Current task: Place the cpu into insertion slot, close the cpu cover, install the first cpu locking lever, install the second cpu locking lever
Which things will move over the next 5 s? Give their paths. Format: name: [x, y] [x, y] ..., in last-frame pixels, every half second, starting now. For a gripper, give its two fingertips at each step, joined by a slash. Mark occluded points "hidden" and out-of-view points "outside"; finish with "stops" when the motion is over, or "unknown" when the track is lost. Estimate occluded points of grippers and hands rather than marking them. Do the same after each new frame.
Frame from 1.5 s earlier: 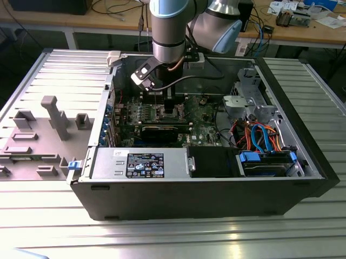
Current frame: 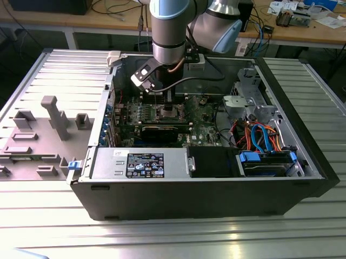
gripper: [168, 112]/[168, 112] [168, 112]/[168, 112] [168, 112]/[168, 112] [168, 111]/[168, 110] [168, 109]/[168, 109] [169, 107]/[169, 107] [169, 105]/[169, 105] [169, 103]/[169, 103] [169, 102]/[169, 102] stops

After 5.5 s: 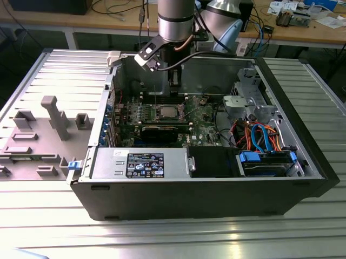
gripper: [173, 100]/[173, 99] [173, 100]/[173, 99] [173, 100]/[173, 99] [174, 100]/[174, 100] [175, 100]/[175, 100] [177, 100]/[177, 100] [177, 100]/[177, 100] [178, 100]/[178, 100] stops

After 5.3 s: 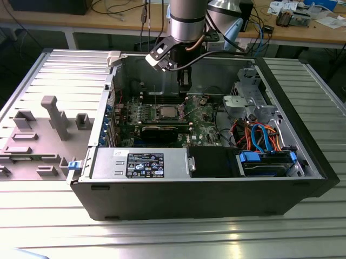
gripper: [181, 100]/[181, 100] [182, 100]/[182, 100] [182, 100]/[182, 100] [185, 100]/[185, 100] [187, 100]/[187, 100] [189, 100]/[189, 100] [191, 100]/[191, 100] [194, 100]/[194, 100] [195, 100]/[195, 100] stops

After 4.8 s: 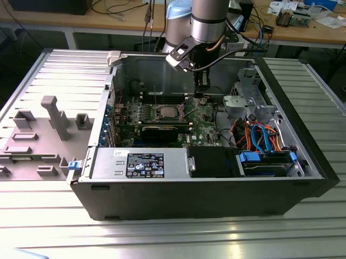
gripper: [197, 100]/[197, 100] [197, 99]/[197, 99] [197, 99]/[197, 99] [197, 99]/[197, 99] [197, 99]/[197, 99] [198, 99]/[198, 99] [200, 99]/[200, 99] [201, 99]/[201, 99] [202, 99]/[202, 99] stops

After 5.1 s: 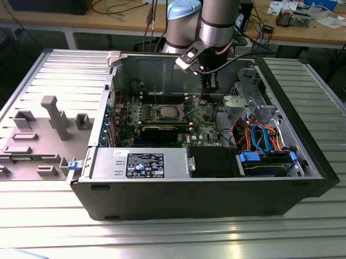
gripper: [204, 101]/[204, 101] [203, 103]/[203, 103] [200, 104]/[200, 104] [199, 104]/[199, 104] [199, 104]/[199, 104] [198, 104]/[198, 104] stops

